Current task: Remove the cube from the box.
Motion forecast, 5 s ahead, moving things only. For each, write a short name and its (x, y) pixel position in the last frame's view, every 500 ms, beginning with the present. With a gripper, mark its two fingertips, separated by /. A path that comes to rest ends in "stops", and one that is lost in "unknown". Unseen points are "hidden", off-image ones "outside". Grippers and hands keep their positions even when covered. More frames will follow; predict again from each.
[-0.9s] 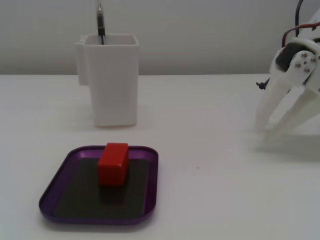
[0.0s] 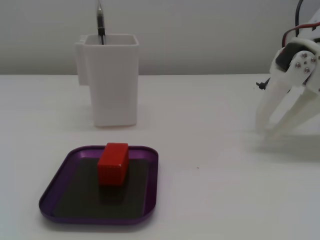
red block: (114, 164) (114, 164) (114, 164) (114, 164) (114, 164) (114, 164) (114, 164) (114, 164) (116, 154) (119, 136) (157, 106)
white robot gripper: (259, 132)/(266, 139) (252, 128)/(259, 134) (246, 123)/(253, 130) (237, 108)/(243, 116) (223, 77)/(229, 88) (182, 56)/(206, 76) (126, 105)/(171, 124) (92, 144)/(146, 159) (91, 150)/(138, 161) (101, 137)/(135, 146) (140, 109)/(171, 115)

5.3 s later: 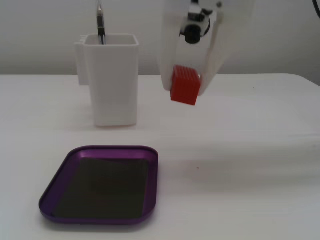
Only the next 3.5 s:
red block: (186, 85) (211, 146) (214, 153) (213, 154) (211, 155) (208, 155) stops
white robot gripper: (167, 89)/(199, 95) (195, 149)/(226, 151) (198, 156)/(229, 156) (197, 157)/(228, 156) (195, 150)/(228, 154) (196, 114)/(231, 127) (212, 85)/(241, 107) (226, 106)/(251, 131)

